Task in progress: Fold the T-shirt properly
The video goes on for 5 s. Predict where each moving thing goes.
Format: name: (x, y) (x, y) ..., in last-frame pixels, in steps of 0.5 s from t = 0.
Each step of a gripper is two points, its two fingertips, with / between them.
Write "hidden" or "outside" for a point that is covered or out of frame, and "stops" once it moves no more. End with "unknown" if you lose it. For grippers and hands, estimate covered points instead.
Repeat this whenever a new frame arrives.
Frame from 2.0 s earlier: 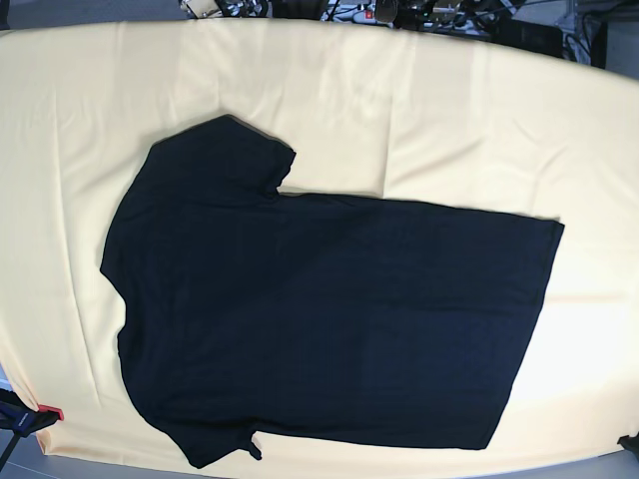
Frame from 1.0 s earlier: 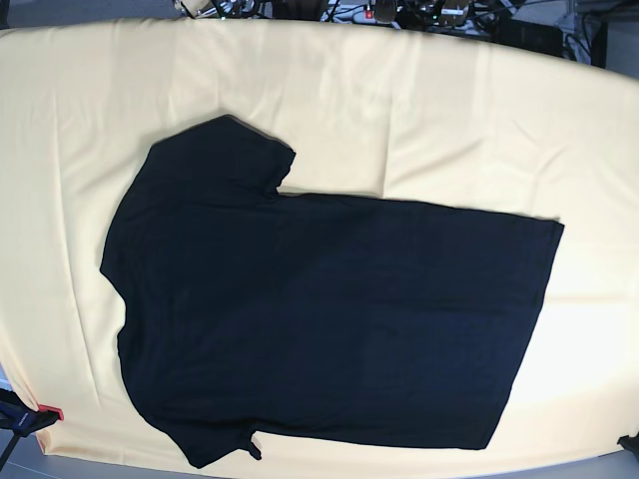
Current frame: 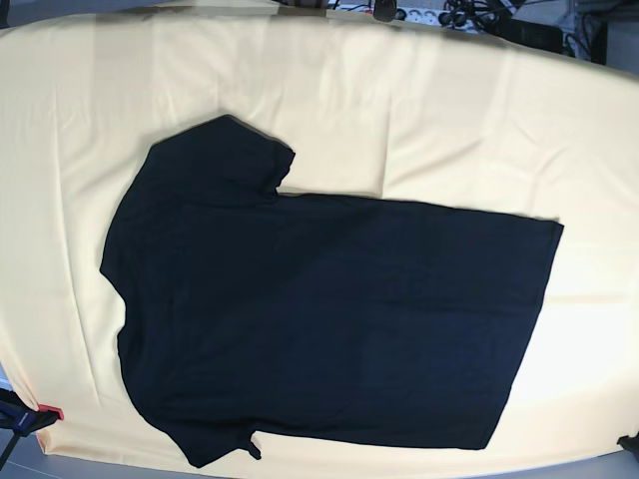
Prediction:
robot's left gripper: outside outside outside (494, 82)/(494, 81) (517, 164)/(516, 164) (519, 198)/(517, 165) (519, 246)/(521, 215) (518, 268)/(519, 245) (502, 237)/(503, 235) (512, 236)/(512, 235) (512, 236)/(512, 235)
robot's right gripper: outside outside outside (119, 50)/(118, 51) (165, 146)/(163, 148) (165, 148)/(164, 149) (166, 148)/(164, 149) (166, 148)/(164, 149) (163, 147)/(162, 148) (156, 132)/(141, 148) (178, 142)/(157, 168)

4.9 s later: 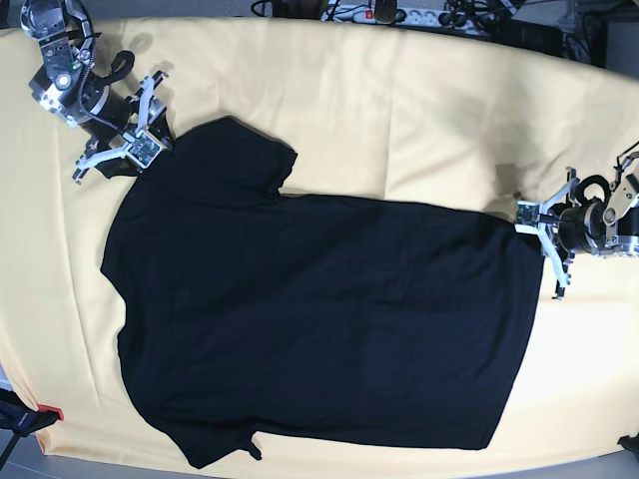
dark navy T-shirt: (306, 303) (302, 300) (302, 286) (299, 243) (292, 203) (287, 197) (289, 226) (291, 241) (292, 243) stops
robot's left gripper: (512, 236)/(512, 235) (509, 236)/(509, 234) (523, 211)/(524, 210) (517, 123)/(518, 121) (494, 66)/(495, 65) (503, 85)/(503, 84) (492, 185)/(493, 184) (486, 200)/(486, 198) (493, 223)/(493, 221) (492, 235)/(492, 221) (491, 205)/(493, 152)
robot's right gripper: (177, 141)/(155, 167) (155, 175)/(153, 177) (130, 157)/(128, 159) (108, 105)/(106, 107) (93, 44)/(92, 46) (98, 99)/(97, 101) (95, 169)/(93, 171) (109, 195)/(107, 197) (111, 206)/(109, 208) (106, 212)/(92, 223) (150, 180)/(121, 218)

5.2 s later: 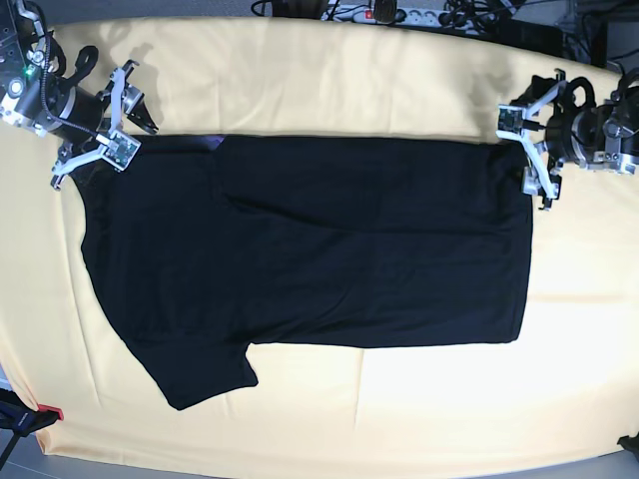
dark navy T-shirt: (292, 246) (292, 246) (289, 252) (289, 253) (289, 253) (289, 253) (288, 255) (287, 259) (286, 261) (288, 254) (291, 252)
robot's left gripper: (496, 166)/(503, 114) (499, 172)/(504, 124) (496, 203)/(500, 158) (498, 232)/(495, 189) (493, 209)/(493, 205) (497, 214)/(497, 210) (498, 214)/(497, 210) (499, 225)/(498, 221) (504, 254)/(496, 229) (503, 251)/(496, 228) (502, 237)/(495, 202)
robot's right gripper: (159, 134)/(134, 171) (158, 125)/(132, 160) (159, 127)/(133, 162) (159, 127)/(133, 162) (148, 135)/(130, 161) (151, 123)/(130, 157) (122, 145)/(105, 168) (116, 175)/(114, 177) stops

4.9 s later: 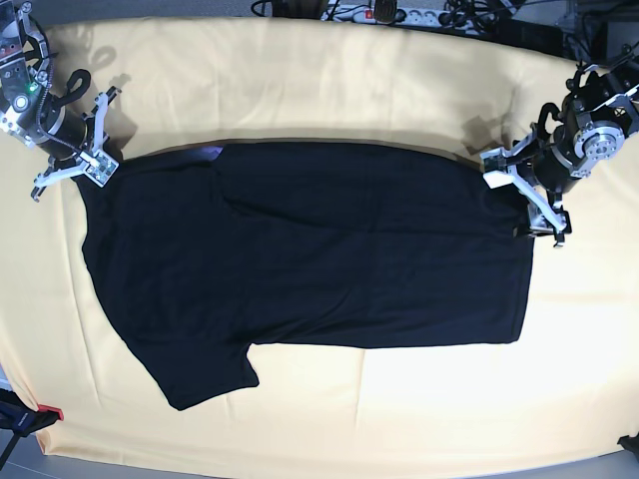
dark navy T-shirt: (292, 251) (291, 253) (291, 246) (291, 209) (291, 175) (286, 155) (289, 147) stops
robot's left gripper: (502, 238)/(495, 202) (499, 221)/(498, 217) (504, 219)/(503, 215) (507, 152)/(507, 149) (521, 81)/(522, 77) (518, 77)/(519, 72) (522, 85)/(535, 41) (528, 113)/(528, 111) (523, 224)/(523, 223) (500, 285)/(500, 285) (543, 274)/(534, 275)
robot's right gripper: (117, 172)/(115, 175) (117, 158)/(106, 172) (104, 163)/(102, 166) (101, 113)/(99, 116) (85, 63)/(83, 66) (88, 48)/(85, 52) (92, 42)/(68, 77) (45, 106)/(44, 107) (62, 190)/(61, 191) (67, 190)/(65, 191) (68, 190)/(66, 191)

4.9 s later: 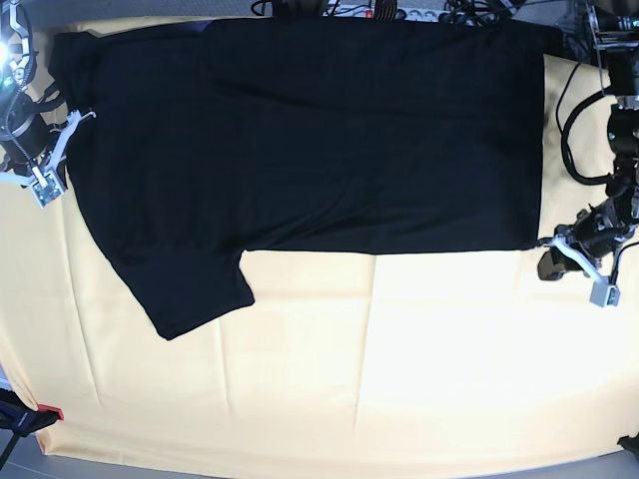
dark navy T-shirt: (289, 147) (289, 147) (289, 147) (294, 155) (297, 163) (297, 163) (297, 163) (297, 163) (297, 163) (305, 187) (305, 191)
robot's left gripper: (537, 280)/(536, 280) (536, 245)/(503, 247) (495, 235)/(477, 233) (508, 272)/(507, 272) (509, 270)/(508, 270) (509, 266)/(508, 266) (506, 264)/(505, 264) (506, 264)/(505, 264) (505, 264)/(504, 264) (513, 300)/(512, 300) (493, 291)/(492, 291)
robot's right gripper: (68, 190)/(66, 191) (68, 190)/(66, 191) (68, 190)/(66, 191) (92, 207)/(74, 218) (103, 256)/(84, 258) (124, 263)/(109, 261) (132, 256)/(119, 253) (125, 256)/(112, 254) (127, 258)/(125, 258) (116, 279)/(114, 279) (118, 279)/(116, 279)

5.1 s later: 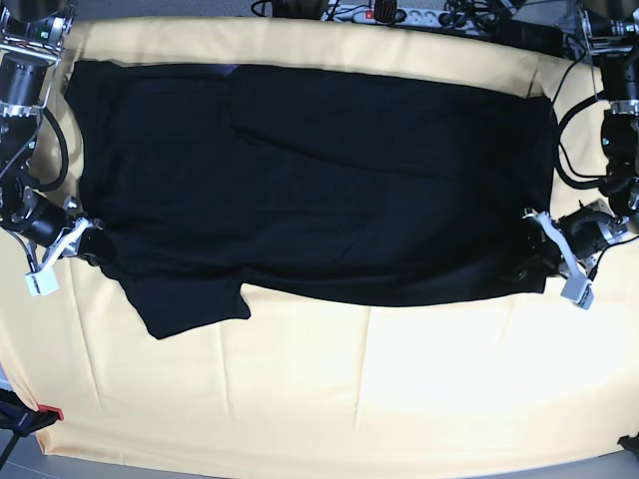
dark navy T-shirt: (305, 191) (303, 173) (298, 162) (292, 154) (284, 149) (284, 149) (284, 149) (285, 150) (294, 141) (298, 136) (299, 136)
robot's left gripper: (496, 279)/(495, 279) (517, 266)/(516, 266) (517, 226)/(516, 225) (522, 205)/(522, 205) (524, 191)/(505, 174) stops
robot's right gripper: (116, 265)/(114, 265) (98, 234)/(96, 235) (96, 229)/(94, 230) (98, 208)/(96, 209) (105, 228)/(85, 237) (146, 255)/(120, 264) (153, 249)/(128, 254) (169, 267)/(166, 267) (190, 210)/(188, 213) (186, 146)/(184, 149) (178, 131)/(176, 134)

